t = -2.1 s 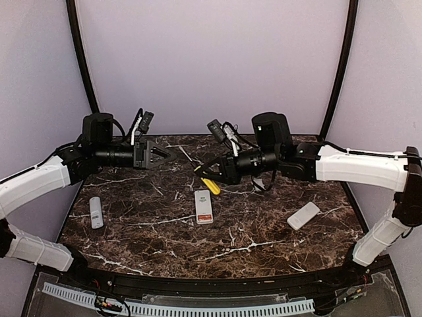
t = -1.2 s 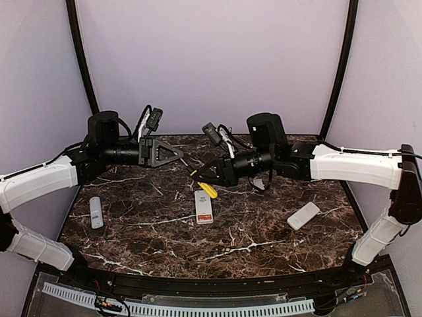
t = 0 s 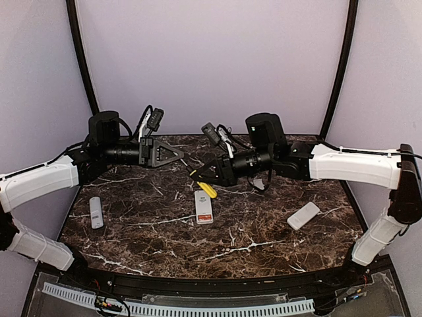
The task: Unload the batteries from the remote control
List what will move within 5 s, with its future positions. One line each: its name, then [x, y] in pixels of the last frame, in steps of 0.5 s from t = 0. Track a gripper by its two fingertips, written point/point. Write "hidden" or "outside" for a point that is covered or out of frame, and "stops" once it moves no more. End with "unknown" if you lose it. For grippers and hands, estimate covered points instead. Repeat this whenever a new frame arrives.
yellow-handled screwdriver: [197, 176] [195, 164] [192, 152] [190, 142] [189, 142] [189, 142] [192, 143] [207, 146] [229, 179] [228, 206] [225, 211]
robot's left gripper: [183, 155]/[183, 155] [177, 142]/[177, 141] [170, 129]/[169, 128] [168, 127]/[168, 127] [168, 127]/[168, 127] [168, 128]/[168, 127] [169, 128]/[168, 127] [166, 144]/[170, 137] [166, 182]/[178, 176] [182, 207]/[191, 204] [188, 209]/[195, 206]
robot's right gripper: [194, 177]/[195, 176] [199, 171]/[208, 165] [206, 148]/[211, 149] [201, 145]/[203, 145] [198, 146]/[200, 146] [196, 148]/[198, 148] [196, 148]/[197, 147] [212, 149]/[214, 150] [234, 182]/[237, 182] [231, 209]/[235, 209] [229, 212]/[232, 212]

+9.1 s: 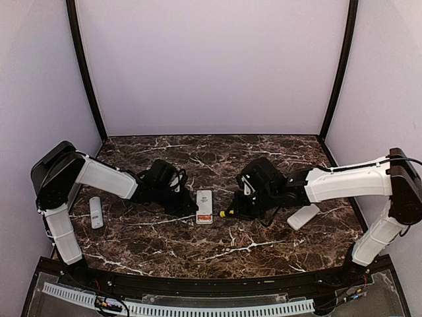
yellow-handled screwdriver: [224, 213] [224, 213] [224, 213] [224, 213] [224, 213] [224, 213] [224, 213] [224, 213] [224, 213] [217, 206] [221, 205]
robot's right gripper: [226, 214]/[229, 215] [223, 209]/[226, 210] [226, 210]/[230, 211] [227, 213]/[230, 214] [226, 213]/[229, 214] [226, 214]/[229, 214] [225, 214]/[229, 214] [226, 213]/[229, 215] [226, 213]/[229, 214] [219, 204]/[221, 205] [223, 204]/[225, 206]

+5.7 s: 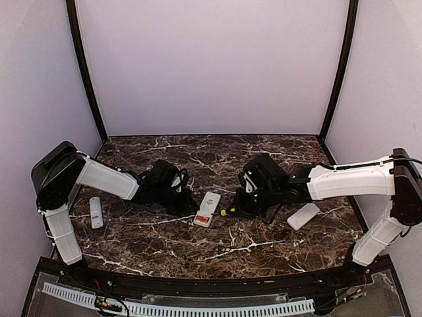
yellow-handled screwdriver: [226, 212] [223, 213] [221, 214] [217, 215] [217, 215] [224, 209] [236, 203] [243, 194] [246, 190] [248, 188] [250, 186]
wide white remote with open battery compartment: [207, 209] [207, 209] [207, 209] [208, 210] [209, 210] [209, 210] [209, 210] [209, 210] [211, 211] [214, 216] [218, 222]
orange battery: [202, 217] [202, 217] [202, 217] [197, 221] [185, 233] [182, 239] stops
robot's left gripper: [198, 209]/[199, 209] [198, 209]/[199, 209] [198, 209]/[199, 209] [199, 209]/[200, 209] [199, 209]/[200, 209] [199, 211]/[202, 210] [197, 207]/[206, 205] [202, 202]/[215, 200] [206, 200]/[219, 199] [217, 203]/[228, 205] [226, 212]/[234, 216]
robot's right gripper: [228, 212]/[231, 213] [225, 214]/[228, 214] [224, 215]/[227, 216] [220, 214]/[223, 215] [217, 216]/[220, 217] [225, 210]/[228, 211] [236, 205]/[239, 205] [246, 194]/[249, 194] [249, 190]/[252, 190] [252, 188]/[255, 188] [254, 185]/[258, 186]

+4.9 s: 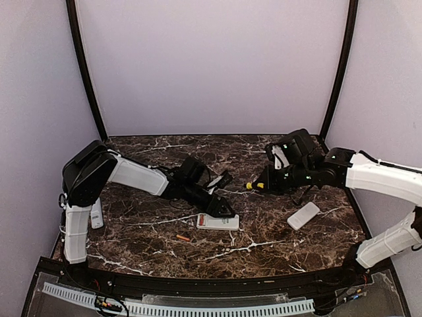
yellow-handled screwdriver: [250, 186] [249, 190] [235, 201] [223, 211] [218, 214] [218, 217] stops
orange battery: [201, 221] [201, 221] [201, 221] [201, 221] [201, 221] [201, 221] [201, 221] [201, 221] [200, 226] [196, 247] [199, 249]
robot's left gripper: [226, 212]/[234, 216] [213, 196]/[223, 198] [191, 210]/[199, 208] [191, 212]/[197, 210] [191, 215]/[197, 214] [192, 220]/[197, 219] [196, 220]/[199, 219] stops
robot's right gripper: [254, 185]/[258, 186] [256, 188]/[259, 189] [238, 203]/[241, 204] [225, 212]/[228, 213] [221, 214]/[224, 215] [221, 216]/[224, 217] [220, 216]/[223, 217] [220, 218]/[223, 219] stops

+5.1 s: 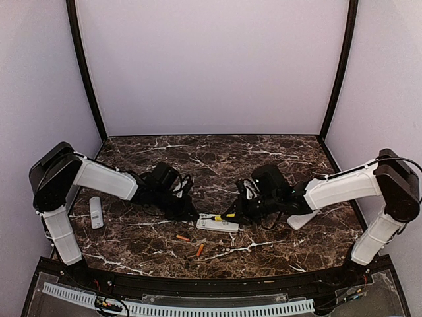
yellow-handled screwdriver: [220, 217] [233, 199] [246, 194] [249, 194] [242, 195] [241, 203] stops
slim white remote: [96, 213] [96, 213] [96, 213] [96, 213] [96, 213] [96, 213] [97, 212] [98, 212] [100, 211] [115, 213] [142, 213]
robot's left gripper: [196, 217]/[198, 216] [167, 181]/[180, 178] [126, 185]/[143, 176] [96, 194]/[111, 180] [88, 198]/[105, 183] [82, 205]/[100, 189] [88, 215]/[105, 201] [93, 211]/[107, 200] [96, 208]/[105, 201] [99, 207]/[109, 201] [139, 199]/[150, 197]
robot's right gripper: [223, 218]/[225, 219] [236, 200]/[239, 201] [251, 194]/[254, 195] [252, 198]/[255, 198] [245, 198]/[250, 199] [245, 203]/[257, 205] [245, 196]/[259, 198] [246, 196]/[260, 198] [247, 196]/[261, 198] stops

